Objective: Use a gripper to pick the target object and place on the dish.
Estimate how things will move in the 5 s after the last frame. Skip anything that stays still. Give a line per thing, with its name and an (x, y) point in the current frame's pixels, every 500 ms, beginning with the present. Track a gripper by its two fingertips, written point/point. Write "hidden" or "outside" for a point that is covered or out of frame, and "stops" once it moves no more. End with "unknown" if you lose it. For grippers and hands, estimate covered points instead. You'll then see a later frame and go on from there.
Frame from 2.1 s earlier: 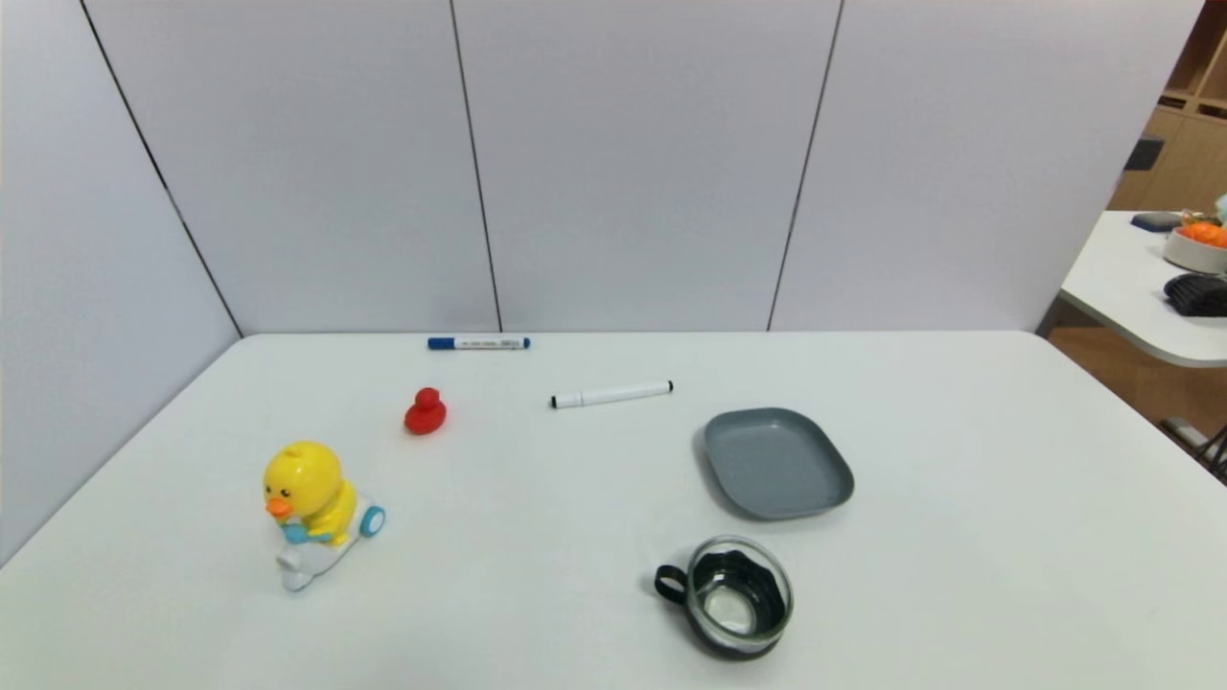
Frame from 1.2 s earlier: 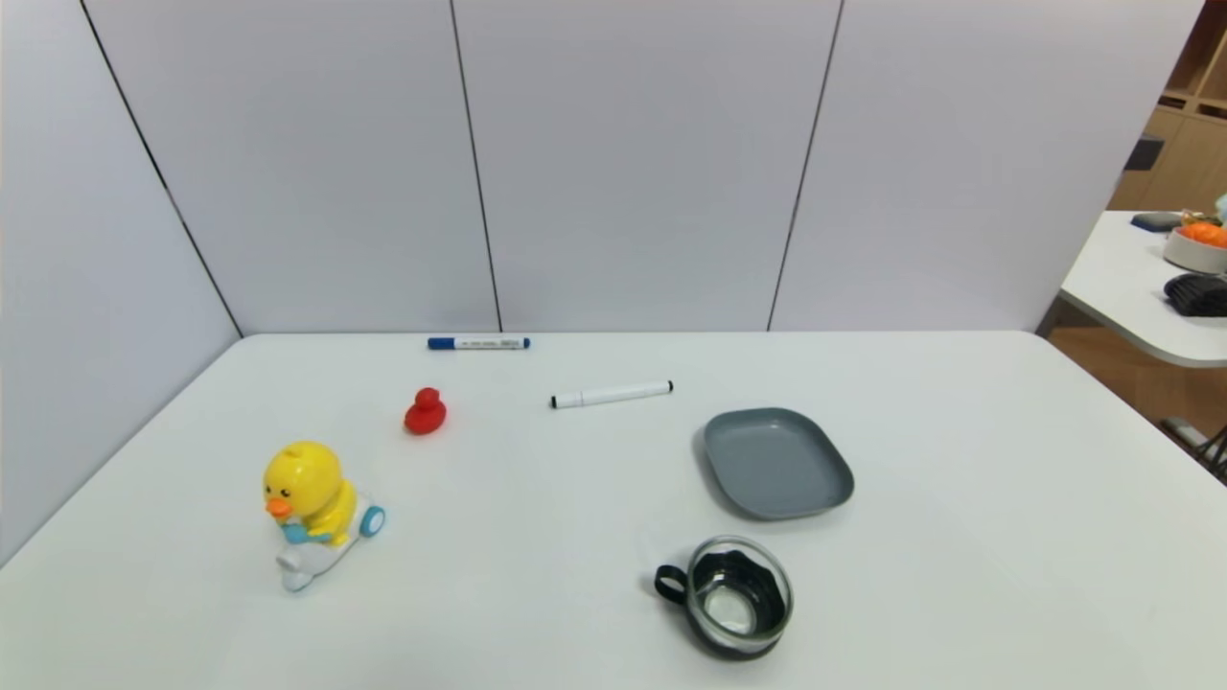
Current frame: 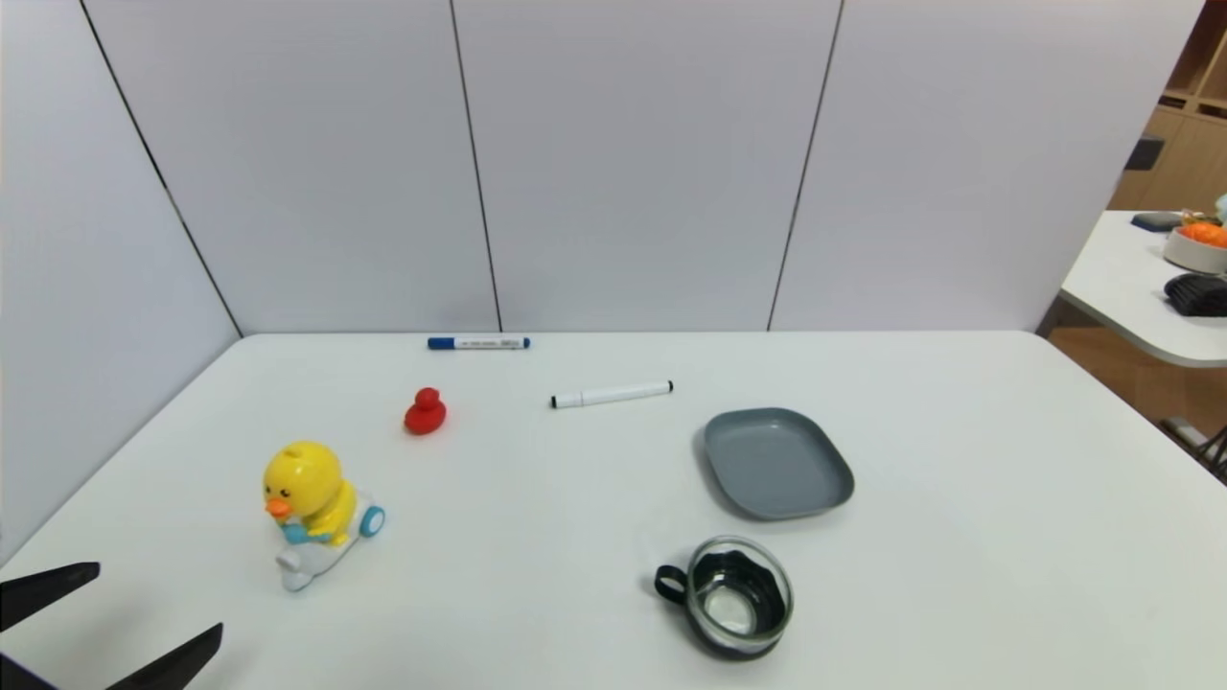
robot's left gripper: (82, 557)/(204, 614) (170, 530)/(283, 573) (194, 511)/(303, 542) (230, 523)/(331, 552) (262, 493)/(358, 518) (284, 474)/(376, 493) (289, 471)/(380, 489) (287, 473)/(378, 490) (283, 468)/(375, 484) (307, 479)/(344, 485) (313, 478)/(335, 482)

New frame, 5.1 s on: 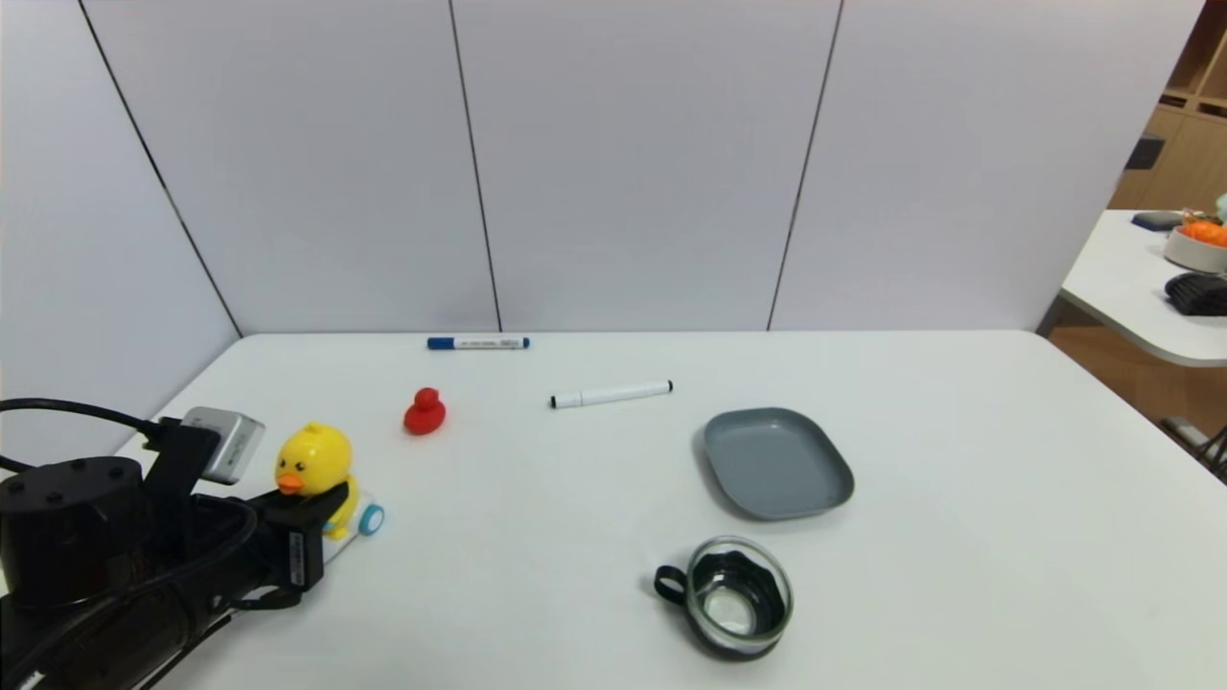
yellow duck toy on scooter: (318, 500) (373, 440) (427, 380) (587, 370) (702, 374) (765, 392) (794, 413) (796, 421) (800, 426) stops
robot's left gripper: (312, 477)/(335, 481) (325, 421)/(348, 426) (433, 354)/(453, 362) (592, 340)/(610, 351) (714, 345)/(733, 358) (769, 369)/(789, 383) (790, 390)/(810, 404) (790, 399)/(810, 413) (793, 402)/(812, 417) (794, 406)/(814, 420) (777, 400)/(835, 443)

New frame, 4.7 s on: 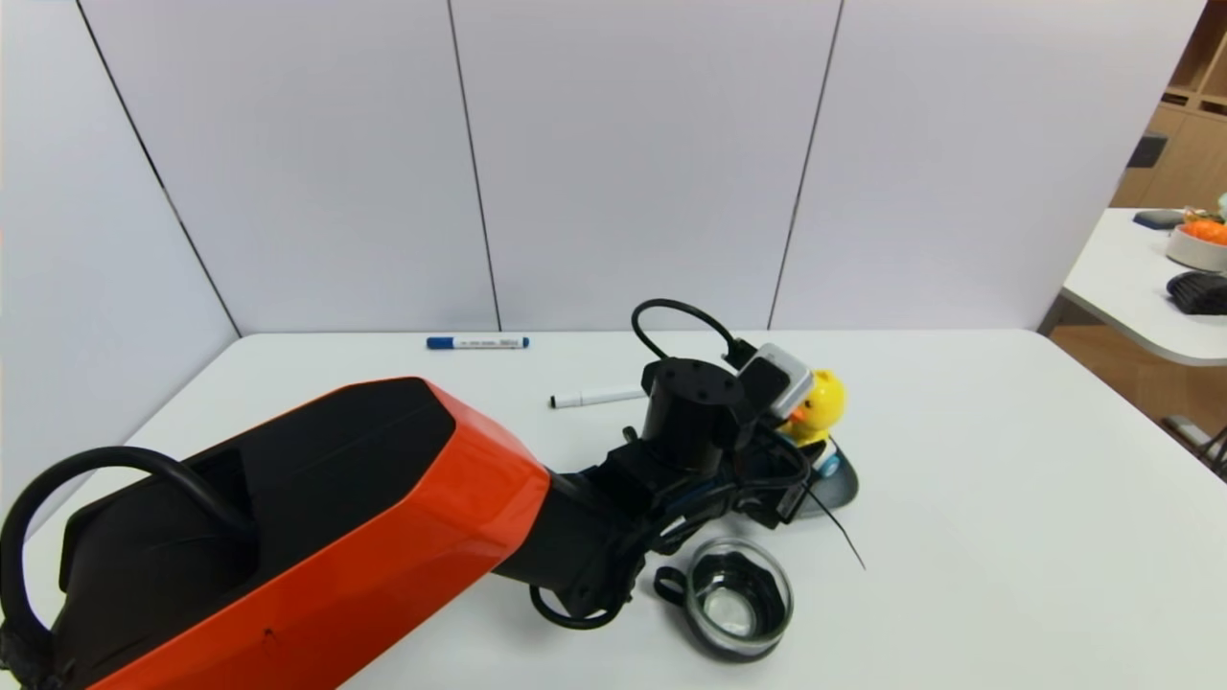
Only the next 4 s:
robot's left gripper: (789, 406)/(822, 430) (773, 394)/(839, 444) (661, 382)/(747, 451) (296, 376)/(395, 426) outside/(123, 558) outside outside outside outside

